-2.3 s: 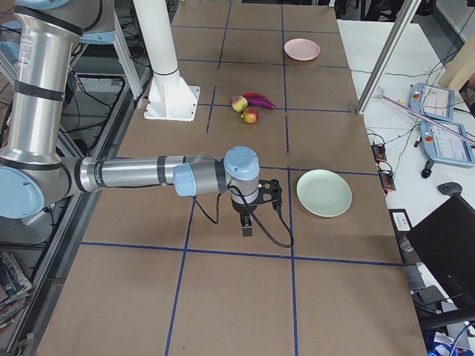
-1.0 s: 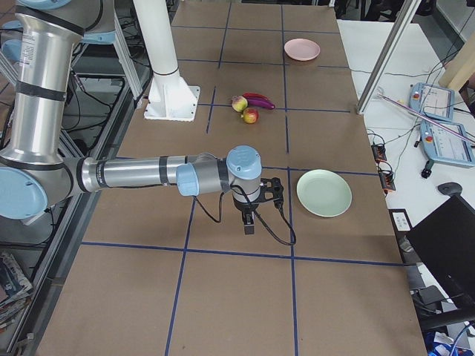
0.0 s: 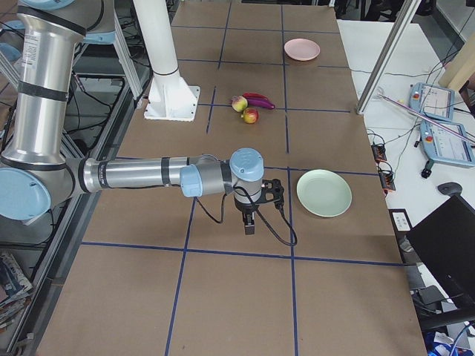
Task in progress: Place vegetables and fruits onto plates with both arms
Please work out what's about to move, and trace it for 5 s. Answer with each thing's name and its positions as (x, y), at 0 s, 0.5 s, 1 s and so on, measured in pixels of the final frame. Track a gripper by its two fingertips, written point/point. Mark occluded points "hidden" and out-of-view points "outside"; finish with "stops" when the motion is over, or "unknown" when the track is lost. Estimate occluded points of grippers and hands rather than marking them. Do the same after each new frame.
red-yellow pomegranate: (250, 116) (250, 116) (250, 116) (250, 116) (250, 116) (251, 117) (251, 117) (253, 117) (278, 133) (302, 149) (315, 167)
right gripper (near arm): (250, 234)/(250, 228) (257, 217)/(256, 212) (257, 178)/(256, 172) (256, 136)/(256, 130) (254, 122)/(254, 116) (253, 120)/(253, 115) (251, 119)/(251, 113) (253, 120)/(253, 114) (278, 136)/(278, 130) (301, 151)/(301, 145) (308, 162)/(307, 156)
left gripper (far arm): outside outside outside outside outside outside outside outside outside (260, 13)/(263, 11) (259, 41)/(261, 38)

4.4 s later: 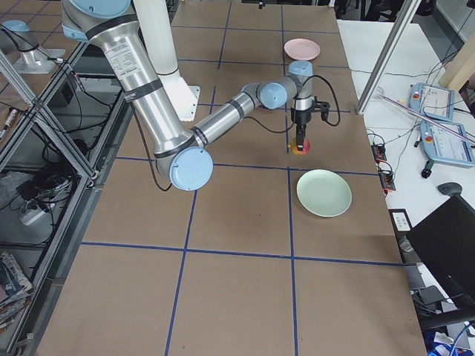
red-yellow pomegranate: (300, 146) (313, 164) (325, 183) (338, 201) stops
purple eggplant: hidden hidden hidden (257, 103) (257, 103) (257, 104) (273, 88) (295, 66) (316, 44) stops
right gripper (near arm): (300, 149)/(300, 143) (307, 160)/(306, 154) (314, 171)/(313, 165) (320, 181)/(320, 175) (319, 179)/(318, 173) (317, 176)/(317, 171) (294, 158)/(295, 153) (263, 134)/(266, 129) (233, 111)/(237, 106) (230, 109)/(237, 105) (228, 109)/(237, 105)
left gripper (far arm): (260, 9)/(263, 7) (259, 37)/(261, 34) (258, 65)/(259, 61) (257, 92)/(257, 88) (257, 99)/(257, 94) (258, 105)/(258, 100) (276, 89)/(275, 85) (299, 66)/(298, 62) (322, 43)/(321, 40) stops

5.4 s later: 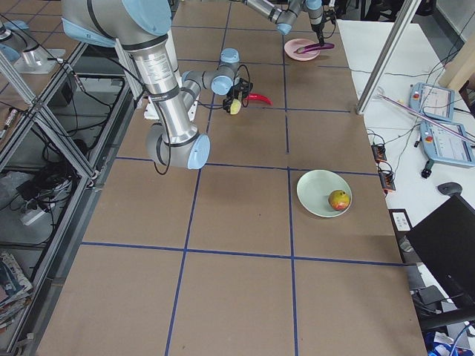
pale yellow peach: (234, 107) (254, 109) (275, 122) (298, 155) (320, 187) (324, 192) stops
red chili pepper: (257, 98) (257, 98) (257, 98) (257, 98) (257, 98) (256, 96) (255, 95) (261, 86) (287, 64) (309, 47) (308, 50)
right gripper (near arm): (228, 110)/(237, 105) (248, 112)/(258, 107) (270, 125)/(278, 119) (294, 157)/(299, 151) (319, 189)/(320, 183) (323, 192)/(323, 186) (323, 189)/(323, 183) (325, 183)/(325, 177) (320, 168)/(320, 163) (313, 155)/(313, 150) (306, 156)/(306, 151)
left gripper (far arm): (322, 46)/(321, 42) (310, 63)/(309, 58) (297, 77)/(296, 73) (282, 88)/(281, 84) (266, 99)/(266, 95) (262, 99)/(262, 94) (259, 96)/(259, 92) (262, 87)/(262, 83) (288, 65)/(287, 61) (311, 46)/(311, 42) (314, 45)/(313, 42)

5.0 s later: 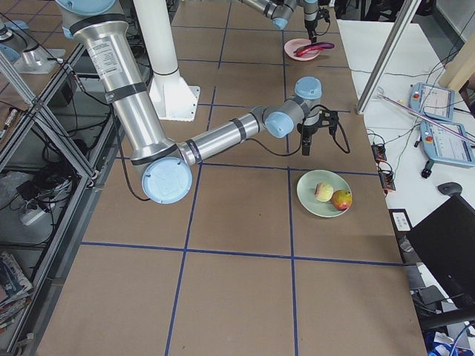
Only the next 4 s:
right gripper (near arm): (306, 155)/(306, 150) (304, 183)/(304, 178) (302, 212)/(302, 205) (295, 223)/(296, 216) (284, 218)/(285, 212) (272, 213)/(275, 207) (271, 211)/(273, 205) stops

